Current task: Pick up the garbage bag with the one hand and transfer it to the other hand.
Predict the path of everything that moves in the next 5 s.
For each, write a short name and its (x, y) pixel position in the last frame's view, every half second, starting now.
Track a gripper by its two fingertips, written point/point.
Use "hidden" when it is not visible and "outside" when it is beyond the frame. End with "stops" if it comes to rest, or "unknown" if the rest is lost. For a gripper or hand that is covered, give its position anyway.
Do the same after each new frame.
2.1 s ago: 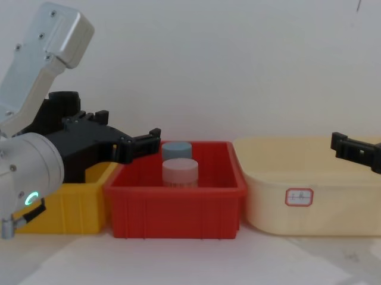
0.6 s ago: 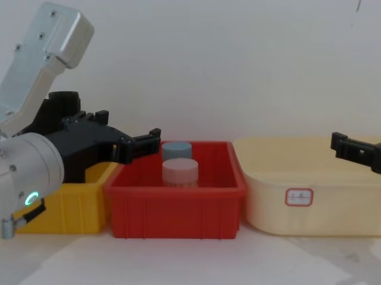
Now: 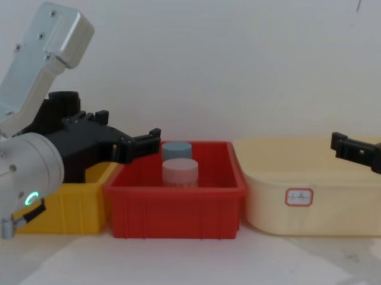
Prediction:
left gripper: (157, 142)/(105, 121) (158, 141)/(106, 120) (160, 112)/(107, 91) (114, 102)/(63, 84) (38, 112)/(0, 101) (8, 124)/(0, 115) (28, 135)/(3, 127) (41, 146)/(15, 139) (47, 148)/(24, 140) (52, 149)/(34, 141) (55, 150)/(41, 142)
right gripper: (335, 144)/(380, 134) (335, 144)/(380, 134) (335, 144)/(380, 134) (335, 144)/(380, 134) (335, 144)/(380, 134) (335, 144)/(380, 134) (335, 144)/(380, 134) (335, 144)/(380, 134) (335, 144)/(380, 134) (335, 144)/(380, 134) (322, 144)/(369, 133)

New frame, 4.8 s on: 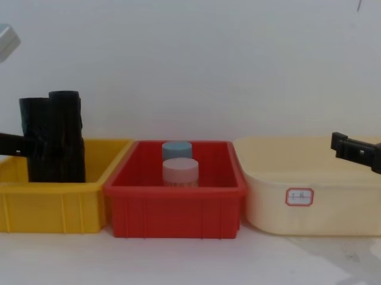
left gripper: (55, 150)/(39, 142) (56, 150)/(43, 143) (58, 150)/(47, 144) stops
right gripper: (335, 144)/(380, 134) (303, 143)/(350, 132) (271, 142)/(319, 130) (209, 134)/(255, 121) (174, 144)/(218, 128) (161, 156)/(202, 140) (157, 167)/(195, 150) (161, 172)/(192, 157) (166, 176)/(189, 164) (169, 179)/(188, 168) (171, 178)/(190, 168)

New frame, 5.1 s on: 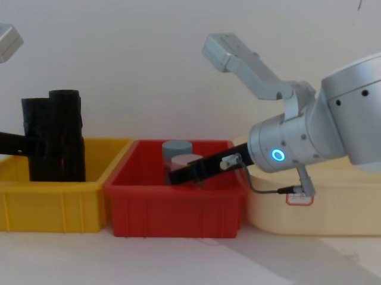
black garbage bag roll: (45, 155) (45, 155) (45, 155) (45, 155) (45, 155) (45, 155) (54, 135) (72, 85) (105, 48) (138, 41) (166, 52)
toothpick jar with pink lid: (187, 186) (193, 150) (229, 101) (286, 95) (321, 140) (333, 171) (329, 171) stops
left gripper: (58, 150)/(48, 144) (58, 150)/(48, 144) (58, 150)/(48, 144) (58, 150)/(48, 144) (58, 150)/(48, 144) (58, 150)/(48, 144) (67, 129)/(56, 125) (85, 81)/(89, 81) (115, 43)/(124, 44) (149, 36)/(157, 37) (178, 48)/(185, 48)
right gripper: (171, 178)/(190, 167) (179, 138)/(201, 131) (215, 90)/(236, 86) (270, 87)/(296, 84) (316, 94)/(357, 89) (344, 102)/(380, 95) (353, 104)/(380, 97) (356, 104)/(380, 97) (348, 97)/(380, 86) (325, 86)/(371, 67) (303, 85)/(354, 61)

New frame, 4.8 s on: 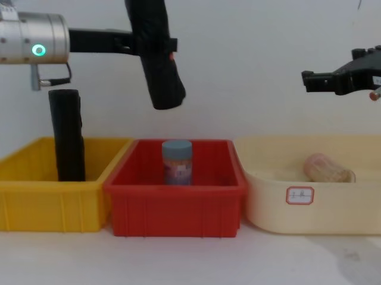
black garbage bag roll: (155, 49) (182, 56) (200, 62) stops
left gripper: (167, 45)/(174, 45) (195, 53)/(202, 53) (214, 59)/(219, 59) stops
right gripper: (305, 82)/(355, 59) (299, 89)/(351, 65) (287, 95)/(340, 68) (266, 99)/(318, 68) (243, 103)/(293, 74) (223, 107)/(268, 80) (209, 107)/(253, 81) (199, 107)/(241, 82) (192, 107)/(233, 84) (187, 105)/(226, 85) (183, 103)/(219, 84)

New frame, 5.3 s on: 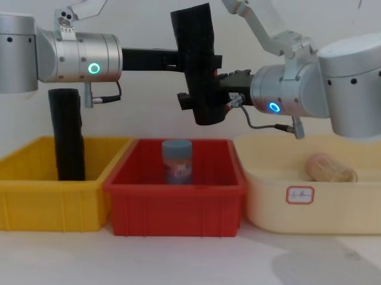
black garbage bag roll: (199, 64) (200, 64) (200, 63) (201, 63) (201, 63) (217, 62) (254, 60) (291, 59) (315, 99) (336, 149) (352, 190)
left gripper: (214, 62)/(220, 61) (214, 62)/(220, 61) (214, 62)/(220, 61) (214, 62)/(220, 61) (215, 63)/(221, 62) (216, 64)/(224, 62) (217, 64)/(225, 62) stops
right gripper: (180, 102)/(215, 83) (183, 100)/(211, 86) (186, 98)/(207, 88) (187, 97)/(206, 89) (188, 97)/(206, 89) (204, 96)/(223, 88) (241, 93)/(261, 86) (278, 91)/(300, 84) (299, 96)/(328, 91) (316, 104)/(353, 100) (329, 110)/(374, 107)

